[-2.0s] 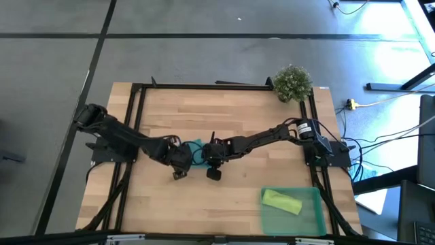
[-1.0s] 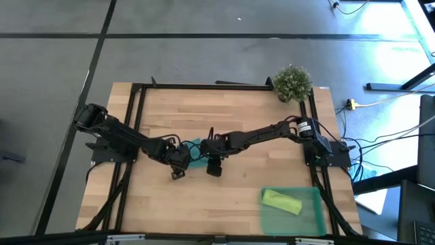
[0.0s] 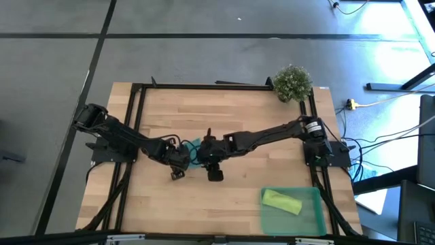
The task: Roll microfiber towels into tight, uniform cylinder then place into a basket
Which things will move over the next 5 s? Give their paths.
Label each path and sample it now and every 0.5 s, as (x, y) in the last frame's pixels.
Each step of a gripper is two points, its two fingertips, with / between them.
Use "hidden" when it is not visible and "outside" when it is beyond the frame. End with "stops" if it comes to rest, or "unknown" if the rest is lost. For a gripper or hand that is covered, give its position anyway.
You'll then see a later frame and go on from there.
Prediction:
robot's right gripper: (202, 167)/(201, 160) (206, 165)/(205, 158) (209, 165)/(209, 158) (209, 165)/(209, 158) (210, 165)/(209, 158) (209, 165)/(209, 158) (209, 165)/(208, 158) (209, 163)/(208, 157) (208, 168)/(208, 168) (206, 161)/(206, 160) (205, 149)/(205, 149)

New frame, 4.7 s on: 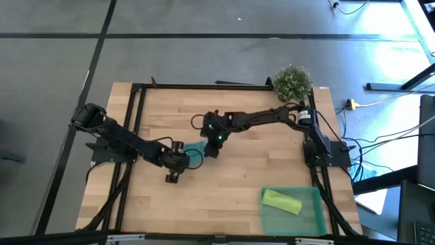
teal microfiber towel: (194, 154) (192, 156) (192, 158) (191, 162) (190, 165) (189, 164) (188, 162) (187, 161) stops
robot's left gripper: (182, 164)/(182, 167) (183, 165)/(182, 167) (179, 177)/(179, 177) (177, 184)/(177, 184) (177, 183)/(177, 183) (179, 181)/(179, 181) (180, 175)/(180, 175) (176, 171)/(176, 172) (178, 167)/(178, 170) stops
robot's right gripper: (205, 156)/(205, 156) (205, 150)/(205, 150) (205, 164)/(205, 164) (198, 163)/(198, 163) (199, 155)/(199, 155) stops

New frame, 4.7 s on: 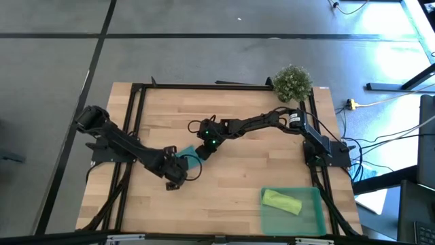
robot's left gripper: (179, 167)/(179, 170) (179, 168)/(179, 168) (177, 160)/(177, 160) (179, 149)/(179, 149) (177, 164)/(177, 164) (182, 164)/(182, 164) (185, 149)/(185, 149) (180, 156)/(180, 156) (178, 162)/(178, 162) stops

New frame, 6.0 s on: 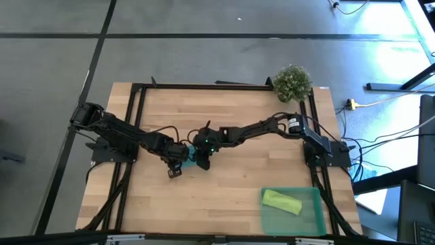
robot's left gripper: (178, 163)/(178, 163) (183, 165)/(183, 165) (187, 151)/(187, 151) (185, 141)/(185, 141) (184, 142)/(184, 142) (182, 144)/(182, 144) (181, 145)/(181, 145) (183, 146)/(183, 146) (181, 148)/(181, 148) stops
robot's right gripper: (194, 159)/(194, 156) (194, 159)/(195, 156) (195, 159)/(196, 156) (196, 159)/(197, 156) (196, 160)/(197, 157) (196, 159)/(197, 156) (197, 155)/(197, 155) (205, 143)/(205, 143) (209, 145)/(210, 143) (217, 143)/(220, 138) (225, 124)/(227, 119)

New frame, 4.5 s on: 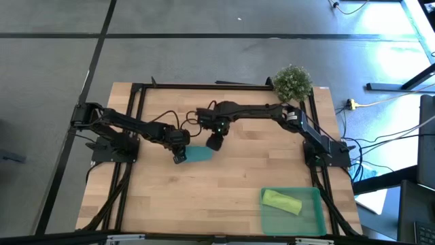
robot's right gripper: (217, 143)/(220, 138) (225, 124)/(227, 119) (210, 152)/(209, 145) (203, 153)/(202, 147) (202, 156)/(201, 150) (204, 158)/(204, 152) (205, 156)/(204, 150) (204, 156)/(204, 149) (210, 156)/(209, 150) (210, 159)/(209, 152) (206, 160)/(205, 148)

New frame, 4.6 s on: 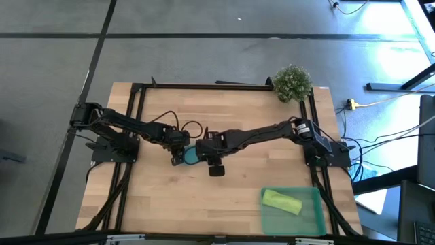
robot's left gripper: (182, 150)/(182, 150) (182, 150)/(182, 150) (183, 150)/(183, 150) (183, 150)/(183, 150) (184, 150)/(184, 150) (184, 150)/(184, 150) (185, 149)/(185, 149) (186, 149)/(186, 149) (185, 147)/(186, 149) (180, 146)/(180, 149) (174, 144)/(175, 148)
robot's right gripper: (209, 160)/(209, 154) (206, 161)/(204, 147) (202, 157)/(199, 141) (200, 160)/(196, 145) (199, 161)/(196, 146) (199, 158)/(197, 149) (198, 155)/(198, 154) (198, 156)/(198, 154) (198, 156)/(198, 154) (199, 155)/(198, 154) (204, 149)/(204, 147)

